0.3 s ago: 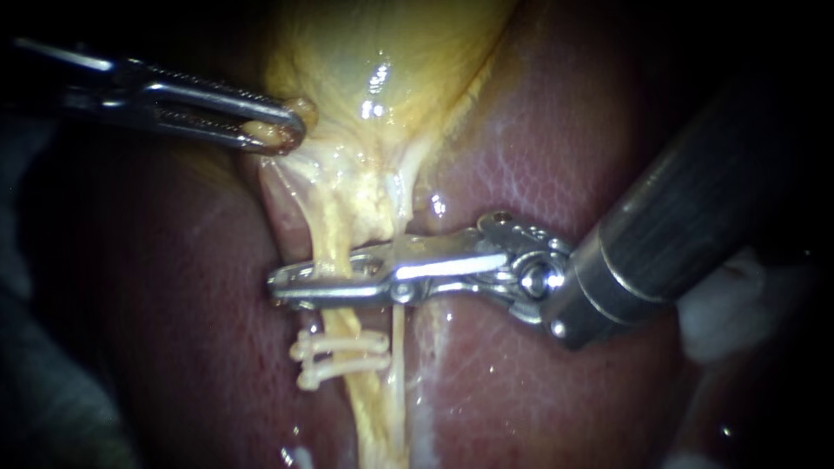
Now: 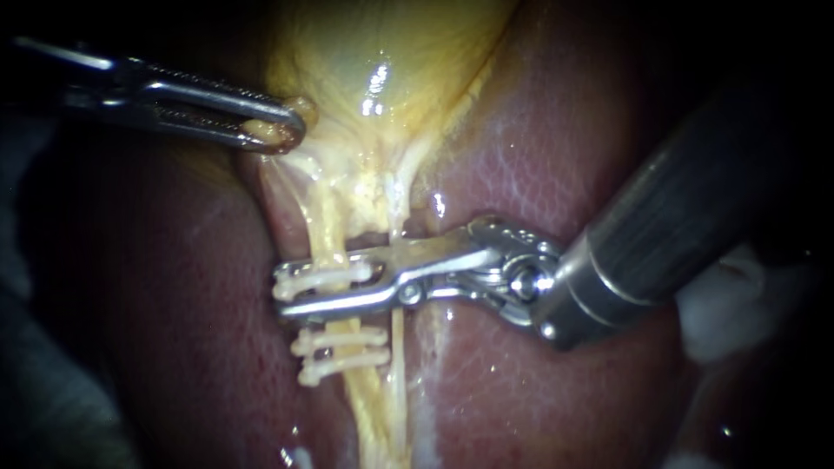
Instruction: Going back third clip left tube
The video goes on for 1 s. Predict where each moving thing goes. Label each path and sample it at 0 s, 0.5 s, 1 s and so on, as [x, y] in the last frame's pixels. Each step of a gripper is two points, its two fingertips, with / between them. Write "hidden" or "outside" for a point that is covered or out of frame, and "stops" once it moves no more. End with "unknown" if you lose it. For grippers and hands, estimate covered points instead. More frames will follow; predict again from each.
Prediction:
right gripper: [275, 270]/[279, 313] [289, 261]/[294, 318] [388, 240]/[387, 323]

